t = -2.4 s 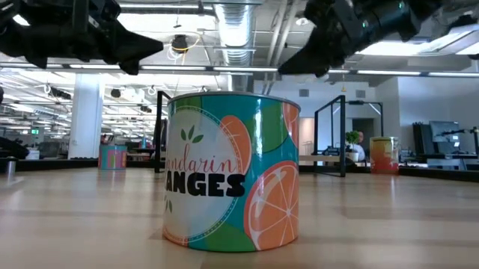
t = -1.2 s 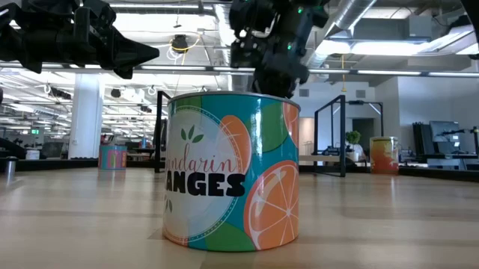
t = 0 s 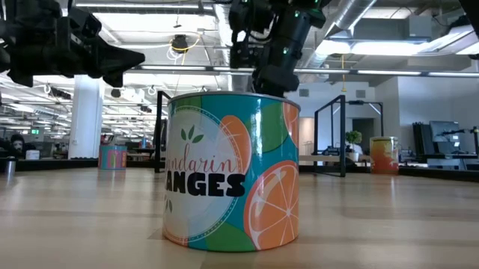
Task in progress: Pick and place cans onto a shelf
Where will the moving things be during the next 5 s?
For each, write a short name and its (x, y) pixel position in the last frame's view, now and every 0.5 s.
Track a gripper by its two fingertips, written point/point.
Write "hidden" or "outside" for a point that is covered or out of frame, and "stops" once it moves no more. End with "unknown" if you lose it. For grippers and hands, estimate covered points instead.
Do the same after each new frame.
robot's right gripper: (253, 129)/(252, 128) (237, 108)/(237, 109) (256, 140)/(256, 138) (259, 149)/(259, 148) (273, 120)/(274, 120) (284, 129)/(284, 128) (284, 129)/(285, 129) (285, 132)/(285, 132) (284, 134)/(288, 133) (271, 94)/(273, 94) (261, 89)/(261, 90)

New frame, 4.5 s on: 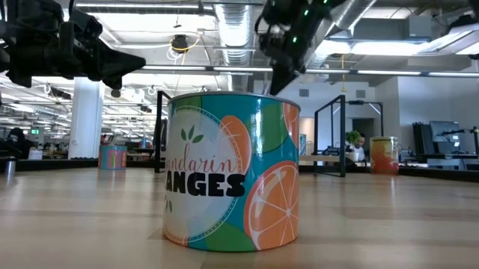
orange and yellow can: (384, 155) (384, 155) (384, 155) (384, 155) (384, 155) (384, 155) (384, 155) (384, 149) (372, 118) (361, 87) (294, 57)
robot's right gripper: (271, 94)/(273, 94) (261, 89)/(261, 90) (279, 92)/(279, 92) (310, 50)/(310, 50) (339, 70)/(339, 71) (369, 119)/(373, 119) (368, 133)/(375, 132) (371, 139)/(373, 138) (371, 127)/(371, 127) (352, 66)/(352, 66) (292, 33)/(292, 33)

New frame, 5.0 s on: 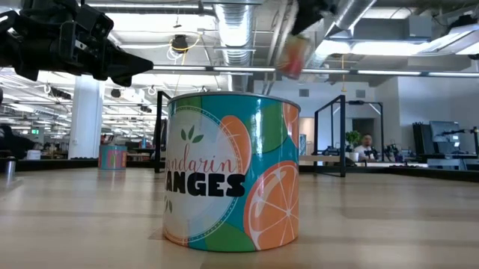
orange and yellow can: (294, 57) (248, 102) hidden hidden hidden hidden hidden hidden hidden hidden hidden
robot's left gripper: (153, 64)/(153, 64) (153, 64)/(153, 64) (153, 64)/(153, 64) (153, 64)/(153, 64) (153, 64)/(153, 64) (153, 64)/(153, 64) (153, 64)/(153, 64) (153, 64)/(153, 64) (153, 65)/(153, 65) (156, 68)/(156, 68) (133, 92)/(133, 92)
robot's right gripper: (292, 33)/(292, 33) (242, 83)/(242, 83) (235, 97)/(235, 97) (235, 109)/(235, 109) (232, 107)/(232, 107) (233, 108)/(234, 107) (234, 109)/(235, 108) (230, 95)/(232, 94) (233, 74)/(233, 74) (257, 73)/(257, 73) (276, 62)/(276, 62)

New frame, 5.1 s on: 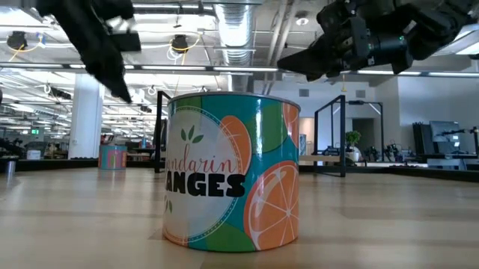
teal and pink can: (112, 157) (112, 157) (101, 147) (90, 137) (79, 127) hidden hidden hidden hidden hidden hidden
robot's left gripper: (131, 104)/(131, 104) (112, 127)/(112, 127) (114, 141)/(114, 144) (111, 153)/(111, 154) (81, 116)/(81, 116) (137, 65)/(137, 65) (226, 124)/(226, 124) (257, 148)/(257, 148) (263, 126)/(263, 126) (236, 71)/(236, 70) (167, 50)/(167, 50)
robot's right gripper: (278, 64)/(278, 64) (282, 59)/(282, 59) (282, 61)/(282, 61) (282, 62)/(282, 62) (282, 62)/(282, 62) (282, 62)/(282, 62) (295, 65)/(295, 65) (306, 58)/(306, 58) (307, 60)/(307, 61) (306, 60)/(306, 60) (280, 77)/(280, 78)

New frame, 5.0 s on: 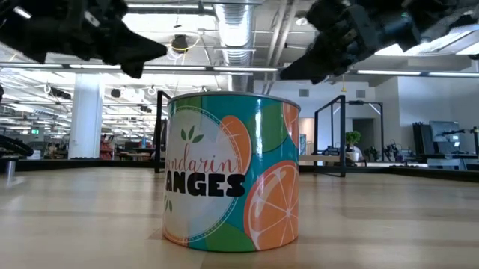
robot's left gripper: (167, 50)/(167, 50) (146, 55)/(146, 55) (148, 61)/(148, 61) (149, 65)/(149, 65) stops
robot's right gripper: (280, 77)/(280, 78) (278, 130)/(274, 131) (270, 155)/(265, 152) (271, 117)/(271, 117) (269, 114)/(269, 114) (266, 127)/(267, 127) stops

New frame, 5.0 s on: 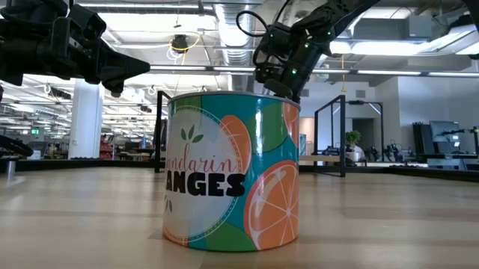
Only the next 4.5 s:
robot's right gripper: (265, 125)/(266, 125) (264, 131)/(264, 131) (262, 130)/(264, 130) (261, 130)/(263, 130) (257, 128)/(260, 128) (257, 116)/(260, 115) (259, 98)/(259, 98) (236, 98)/(236, 98) (288, 107)/(288, 107) (453, 61)/(452, 63)

